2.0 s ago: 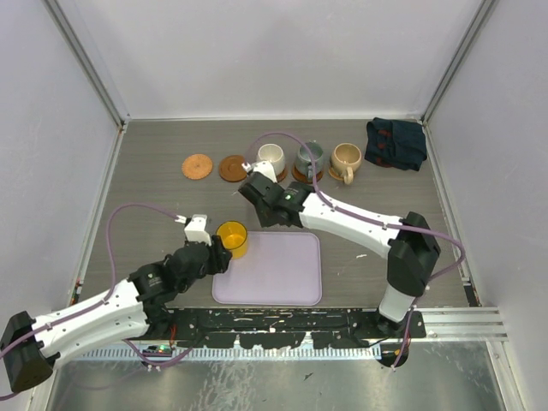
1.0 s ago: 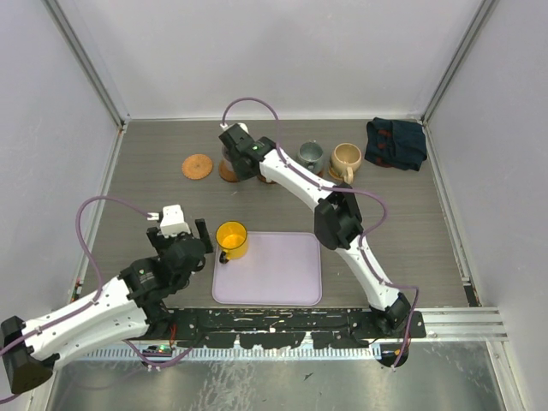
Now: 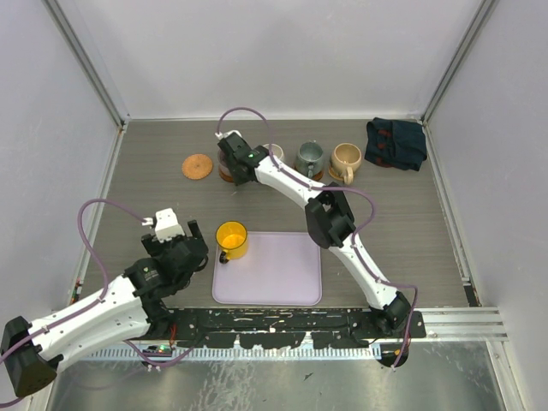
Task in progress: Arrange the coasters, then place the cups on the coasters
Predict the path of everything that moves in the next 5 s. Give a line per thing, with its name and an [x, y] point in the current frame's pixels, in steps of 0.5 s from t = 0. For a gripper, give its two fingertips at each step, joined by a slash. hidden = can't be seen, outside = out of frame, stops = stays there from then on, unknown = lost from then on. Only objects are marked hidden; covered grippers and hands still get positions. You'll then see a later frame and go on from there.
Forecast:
robot's left gripper: [165, 242]/[195, 233] [165, 243]/[195, 234] [167, 245]/[196, 234] [169, 244]/[198, 234] [193, 217]/[225, 211] [217, 182]/[245, 175] [231, 170]/[248, 164] [229, 167]/[242, 163] [234, 168]/[243, 165] [235, 172]/[239, 171] [233, 175]/[237, 174]
robot's right gripper: [239, 181]/[243, 179] [238, 180]/[242, 178] [236, 181]/[244, 177] [233, 179]/[244, 174] [261, 171]/[273, 167] [307, 181]/[312, 180] [309, 187]/[314, 186] [304, 190]/[308, 189] [298, 194]/[302, 194] [294, 199]/[301, 197] [292, 203]/[299, 201]

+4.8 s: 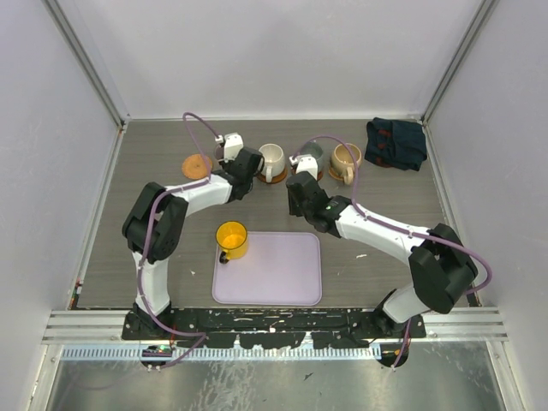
robot's left gripper: [232, 174]/[237, 173] [236, 176]/[240, 175] [231, 178]/[243, 176] [221, 179]/[246, 176] [215, 179]/[240, 175] [209, 182]/[234, 178] [207, 185]/[234, 181] [203, 185]/[233, 180] [196, 225]/[226, 227] [206, 250]/[234, 255] [204, 252]/[231, 257]
robot's right gripper: [292, 202]/[300, 201] [291, 203]/[299, 202] [290, 204]/[298, 202] [289, 206]/[296, 205] [288, 207]/[295, 205] [286, 207]/[294, 206] [286, 207]/[294, 206] [293, 202]/[304, 201] [307, 197]/[315, 197] stops

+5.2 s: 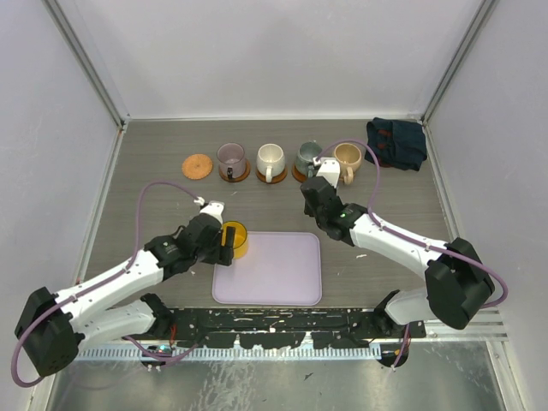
yellow mug: [232, 240] [232, 238] [230, 235] [222, 224] [204, 207] [186, 187] [184, 177] [185, 169] [187, 163] [189, 159] [190, 156]
robot's left gripper: [209, 249]/[232, 253] [218, 249]/[231, 252] [223, 252]/[226, 252] [214, 238]/[217, 238] [199, 223]/[202, 223] [183, 207]/[186, 206] [184, 189]/[187, 188] [186, 186]/[188, 186] [188, 175]/[191, 174] [193, 169]/[195, 168] [191, 165]/[194, 165]
robot's right gripper: [310, 199]/[317, 199] [310, 202]/[316, 202] [307, 204]/[314, 204] [297, 215]/[300, 215] [281, 219]/[283, 219] [265, 216]/[266, 216] [254, 226]/[255, 226] stops

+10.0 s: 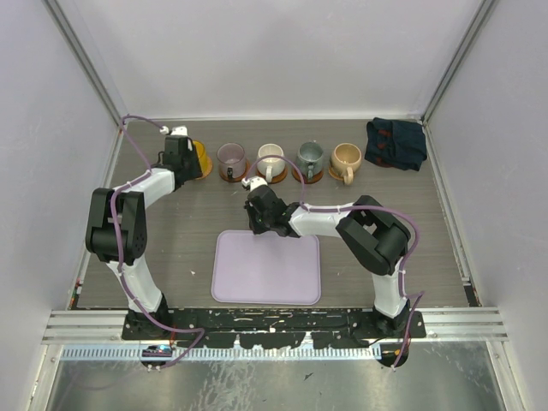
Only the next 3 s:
robot's left gripper: [188, 172]/[198, 170] [182, 177]/[198, 174] [160, 172]/[182, 166] [150, 182]/[173, 174] [152, 197]/[174, 190] [140, 211]/[167, 202] [139, 221]/[171, 209]
robot's right gripper: [250, 226]/[251, 226] [250, 226]/[251, 226] [253, 226]/[254, 225] [287, 193]/[289, 193] [372, 185]/[376, 186] [405, 195]/[415, 202] [403, 195]/[413, 203]

